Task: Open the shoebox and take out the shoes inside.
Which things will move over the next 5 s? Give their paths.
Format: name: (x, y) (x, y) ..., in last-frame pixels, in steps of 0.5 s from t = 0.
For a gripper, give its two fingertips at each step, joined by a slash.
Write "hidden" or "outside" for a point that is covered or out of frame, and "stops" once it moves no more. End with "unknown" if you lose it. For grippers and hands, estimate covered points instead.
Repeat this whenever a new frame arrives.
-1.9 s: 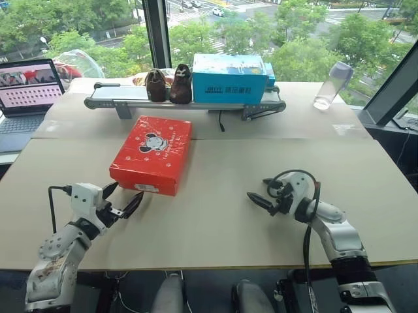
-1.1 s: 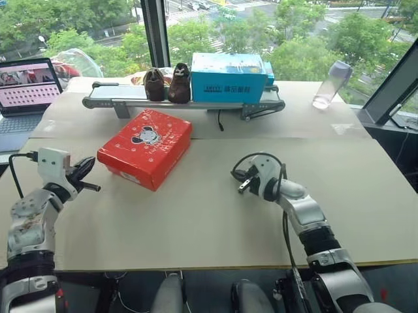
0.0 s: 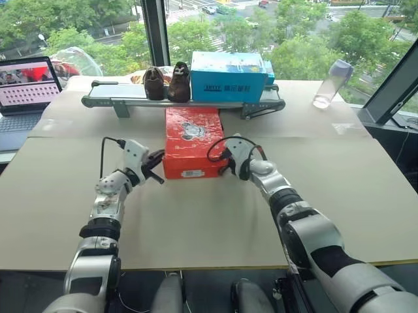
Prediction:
red shoebox: (194, 142) (214, 173) (218, 179) (218, 182) (210, 176) (202, 171) (180, 175) (176, 177) stops
left gripper: (163, 150)/(165, 153) (178, 181)/(181, 185) (146, 168)/(148, 171) (131, 156)/(134, 162) (130, 136)/(136, 155) (129, 115)/(138, 149) (113, 86)/(128, 131) (118, 120)/(131, 154) (121, 132)/(133, 162) (122, 135)/(133, 166) (113, 136)/(126, 166)
right gripper: (218, 155)/(217, 157) (246, 194)/(245, 197) (271, 192)/(269, 194) (277, 187)/(276, 189) (247, 164)/(246, 167) (217, 142)/(217, 145) (146, 137)/(145, 140) (188, 157)/(184, 168) (192, 162)/(192, 186) (179, 159)/(185, 192) (182, 165)/(190, 196)

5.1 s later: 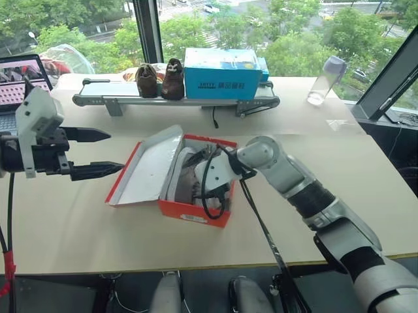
grey sneaker with white sole: (184, 177) (181, 177) (176, 175) (216, 145) (257, 114) (292, 140) (296, 166) (297, 171) stops
left gripper: (111, 136)/(125, 166) (110, 136)/(125, 166) (110, 134)/(125, 164) (119, 132)/(134, 161) (129, 130)/(143, 158) (136, 130)/(149, 157) (136, 131)/(149, 158) (138, 139)/(149, 166) (140, 150)/(150, 179) (143, 146)/(154, 175) (144, 142)/(156, 171)
right gripper: (182, 166)/(191, 196) (170, 170)/(182, 198) (171, 185)/(174, 192) (216, 139)/(218, 145) (261, 94)/(261, 99) (294, 110)/(292, 113) (298, 127)/(295, 130) (262, 136)/(263, 147) (210, 160)/(219, 186) (202, 169)/(208, 196) (200, 177)/(206, 204)

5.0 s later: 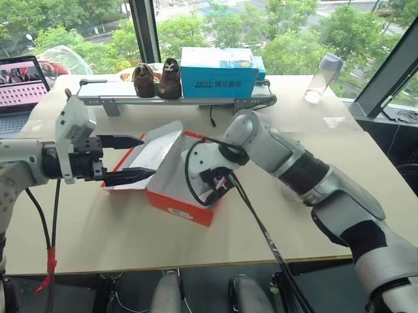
grey sneaker with white sole: (212, 179) (212, 179) (211, 176) (202, 164) (197, 139) (248, 88) (272, 149) (257, 158) (260, 162) (263, 167) (265, 169)
left gripper: (144, 142)/(156, 171) (144, 140)/(157, 170) (144, 138)/(157, 167) (144, 137)/(157, 166) (148, 134)/(161, 163) (156, 129)/(167, 158) (162, 127)/(171, 156) (161, 130)/(170, 160) (138, 139)/(154, 158) (115, 148)/(138, 157) (93, 166)/(122, 167)
right gripper: (200, 177)/(206, 204) (202, 178)/(211, 204) (203, 184)/(212, 205) (194, 185)/(198, 193) (187, 170)/(191, 177) (229, 119)/(231, 125) (254, 170)/(255, 174) (240, 178)/(240, 184) (254, 171)/(253, 177) (269, 165)/(266, 171) (284, 164)/(282, 172)

